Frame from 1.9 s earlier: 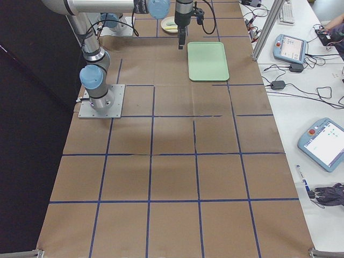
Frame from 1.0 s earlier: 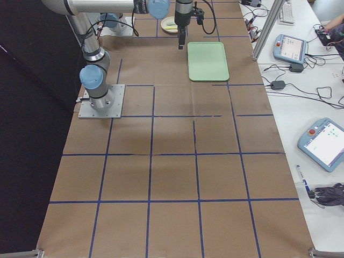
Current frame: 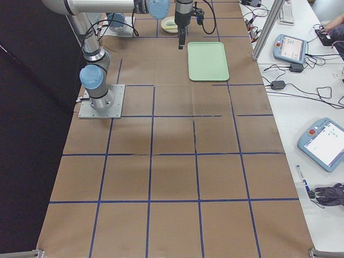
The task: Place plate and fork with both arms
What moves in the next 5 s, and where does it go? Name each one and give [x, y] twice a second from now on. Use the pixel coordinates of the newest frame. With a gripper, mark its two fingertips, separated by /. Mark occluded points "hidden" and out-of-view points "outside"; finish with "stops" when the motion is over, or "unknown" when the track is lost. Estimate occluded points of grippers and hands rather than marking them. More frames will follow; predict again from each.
cream round plate: [173, 25] [173, 25] [173, 25] [173, 25] [174, 25] [175, 25] [179, 27] [186, 30] [192, 34] [199, 45] [206, 56]
yellow plastic fork: [174, 27] [174, 27] [174, 27] [174, 27] [175, 28] [176, 28] [180, 30] [186, 33] [193, 37] [200, 48] [207, 60]
pale green spoon: [174, 23] [174, 23] [174, 23] [174, 23] [174, 23] [175, 24] [179, 25] [185, 29] [191, 32] [198, 43] [204, 54]
robot's left gripper: outside/[177, 2] [180, 2]/[178, 7] [183, 12]/[181, 16] [180, 15]/[178, 19] [179, 17]/[178, 20] [178, 18]/[178, 19] [179, 17]/[179, 17] [184, 18]/[184, 18] [192, 24]/[192, 25] [202, 39]/[202, 40] [207, 46]/[207, 46]

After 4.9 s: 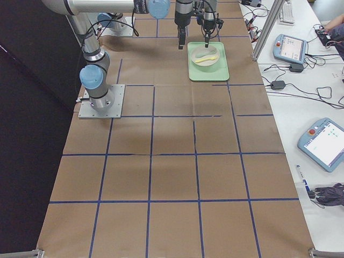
robot's left gripper: [206, 46]/[206, 46] [209, 47]/[209, 47] [208, 40]/[207, 43] [196, 12]/[195, 18] outside outside outside/[171, 3] stops
robot's right gripper: [180, 38]/[180, 49] [180, 38]/[180, 49] [180, 38]/[180, 49] [180, 38]/[180, 49] [183, 37]/[184, 47] [193, 36]/[195, 46] [203, 33]/[205, 42] [203, 40]/[205, 48] [206, 49]/[207, 57] [206, 55]/[207, 61] [206, 58]/[206, 62]

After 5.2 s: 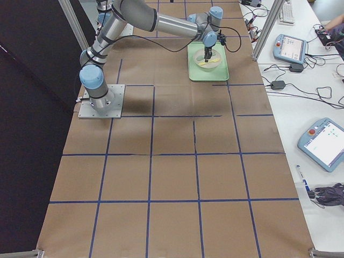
yellow plastic fork: [209, 62] [209, 62] [209, 62] [210, 62] [210, 63] [211, 61] [211, 62] [210, 63] [210, 66] [210, 72] [210, 75]
robot's left gripper: outside/[172, 2] outside/[173, 2] outside/[173, 1] outside outside stops
robot's right gripper: [206, 59]/[206, 62] [205, 60]/[205, 63] [205, 61]/[206, 65] [206, 61]/[207, 65] [207, 62]/[207, 64] [207, 61]/[207, 63] [208, 57]/[208, 59] [207, 56]/[207, 58] [206, 65]/[206, 67] [206, 72]/[206, 74] [206, 74]/[206, 76]

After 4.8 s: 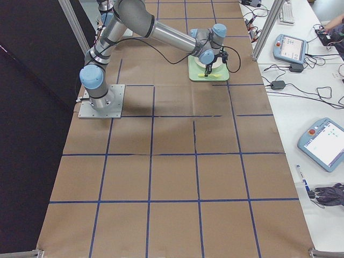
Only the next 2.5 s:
robot's right gripper: [206, 74]/[206, 76] [206, 72]/[206, 77] [204, 59]/[204, 68] [194, 52]/[195, 62] [181, 43]/[181, 54] [181, 40]/[180, 50]

